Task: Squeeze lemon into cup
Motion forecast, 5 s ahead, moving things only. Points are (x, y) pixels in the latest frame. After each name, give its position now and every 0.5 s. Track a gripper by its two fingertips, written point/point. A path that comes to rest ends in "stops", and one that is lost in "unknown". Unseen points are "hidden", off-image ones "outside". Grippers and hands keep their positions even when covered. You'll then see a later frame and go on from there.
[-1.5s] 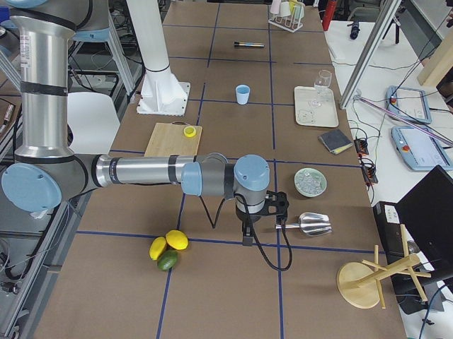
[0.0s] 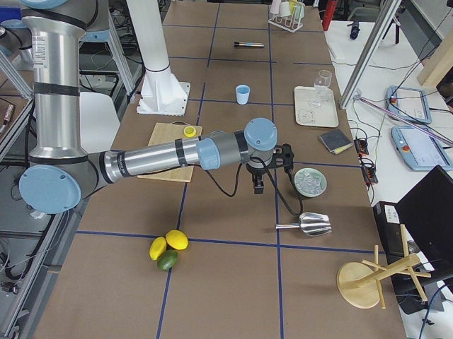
robot's left gripper: outside/(262, 2) (268, 2)/(264, 8) (269, 7)/(265, 13) stops
robot's right gripper: (255, 166)/(257, 189) (245, 137)/(244, 156) (231, 125)/(228, 142) (209, 119)/(206, 134) (200, 120)/(197, 134) (197, 124)/(195, 138) (194, 124)/(191, 138) stops

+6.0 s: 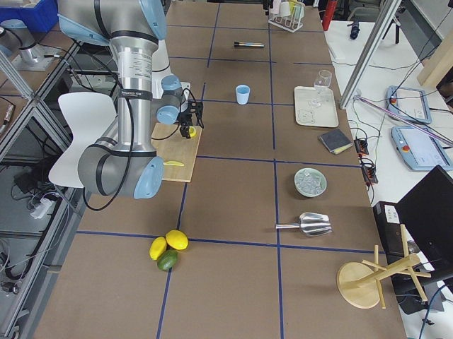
yellow lemon slice: (191, 130) (191, 130) (191, 130) (192, 129) (193, 127) (194, 123) (198, 118) (216, 100) (235, 83) (240, 82) (244, 82)
robot's right gripper: (191, 127)/(189, 138) (190, 127)/(188, 138) (191, 126)/(189, 136) (191, 127)/(190, 136) (193, 127)/(191, 134) (193, 124)/(192, 131) (196, 118)/(194, 125) (211, 99)/(210, 106) (234, 83)/(233, 89) (248, 80)/(246, 85) (246, 82)/(244, 88)

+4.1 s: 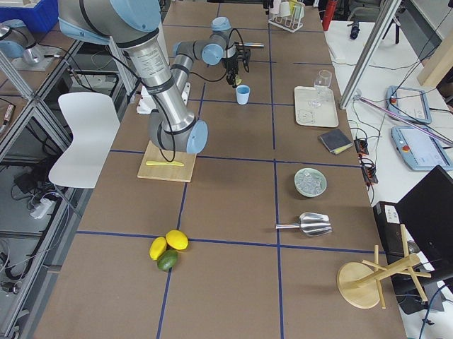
robot's left gripper: (271, 7)/(267, 13) (271, 7)/(267, 13) (271, 7)/(267, 13) (271, 7)/(267, 13) (271, 7)/(267, 13) (271, 8)/(267, 14) (264, 21)/(262, 27) (257, 31)/(255, 38) (252, 37)/(250, 44) stops
robot's right gripper: (236, 82)/(235, 88) (248, 80)/(247, 86) (245, 82)/(244, 88) (243, 84)/(241, 89) (244, 83)/(241, 91) (245, 81)/(241, 92) (250, 89)/(249, 101) (265, 102)/(267, 115) (274, 119)/(280, 134) (275, 122)/(280, 138) (275, 122)/(280, 137)

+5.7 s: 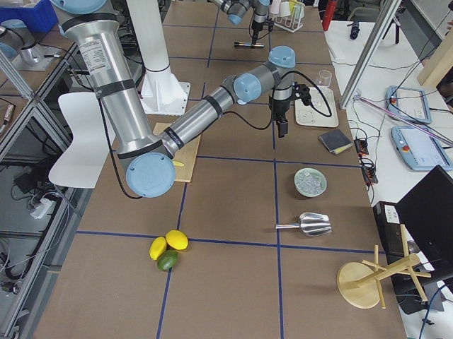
steel muddler with black tip: (249, 45) (250, 44) (250, 43) (260, 38) (271, 31) (279, 27) (273, 31) (267, 36) (262, 42) (257, 49) (253, 57)
robot's left gripper: (253, 41)/(252, 47) (253, 42)/(251, 47) (252, 44)/(252, 46) (264, 34)/(263, 37) (279, 21)/(278, 24) (286, 23)/(285, 27) (280, 28)/(279, 30) (272, 32)/(271, 33) (265, 37)/(264, 38) (260, 42)/(259, 43) (256, 53)/(255, 55)
robot's right gripper: (275, 121)/(281, 137) (275, 121)/(281, 137) (275, 121)/(281, 137) (274, 126)/(278, 143) (265, 147)/(269, 166) (258, 159)/(260, 178) (257, 163)/(258, 183) (256, 169)/(256, 189) (255, 188)/(257, 212) (258, 205)/(259, 231) (259, 216)/(261, 243)

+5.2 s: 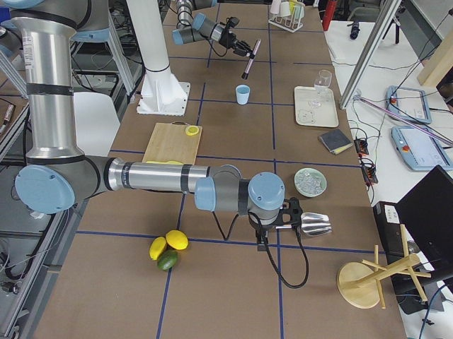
steel muddler with black tip: (251, 59) (250, 64) (248, 68) (247, 72) (247, 76) (245, 79) (245, 73) (244, 64) (253, 56) (262, 48) (263, 42)
robot's left gripper: (256, 55)/(254, 56) (254, 57)/(253, 59) (252, 62)/(250, 65) (251, 67)/(250, 69) (250, 71)/(249, 74) (249, 74)/(247, 77) (248, 73)/(247, 75) (248, 60)/(247, 63) (258, 47)/(256, 49) (268, 41)/(266, 43) (269, 39)/(266, 42)

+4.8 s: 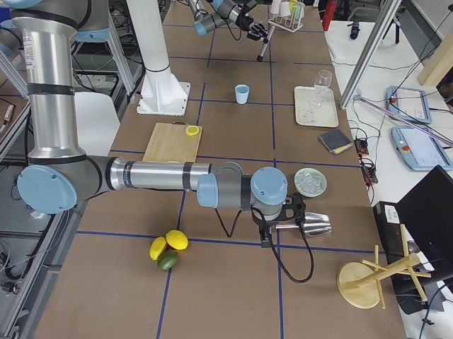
steel muddler with black tip: (266, 44) (259, 40) (251, 37) (245, 34) (244, 36) (245, 41) (245, 44) (246, 46) stops
robot's left gripper: (270, 39)/(267, 41) (266, 38)/(263, 41) (256, 33)/(254, 35) (250, 33)/(249, 35) (248, 36)/(247, 38) (246, 41)/(245, 43) (248, 44)/(248, 46) (249, 45)/(249, 47) (249, 45)/(249, 49) (250, 41)/(250, 50) (261, 30)/(260, 38)

